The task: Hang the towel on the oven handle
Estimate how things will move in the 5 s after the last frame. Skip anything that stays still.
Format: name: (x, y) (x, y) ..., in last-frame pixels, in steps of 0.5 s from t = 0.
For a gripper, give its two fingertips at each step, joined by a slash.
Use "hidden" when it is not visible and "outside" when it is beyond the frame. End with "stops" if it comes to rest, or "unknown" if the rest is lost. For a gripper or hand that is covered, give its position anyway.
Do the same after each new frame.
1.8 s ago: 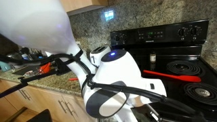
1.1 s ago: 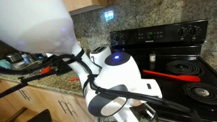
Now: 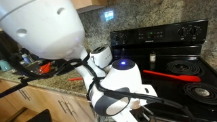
gripper: (140, 121)/(139, 121) (140, 121)/(139, 121) outside outside outside outside outside outside outside outside outside

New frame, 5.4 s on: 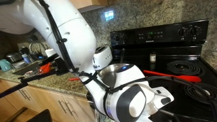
gripper: outside outside outside outside outside outside outside outside/(166, 116) (170, 86)/(151, 88) (142, 66)/(129, 72) (130, 92)/(115, 93)

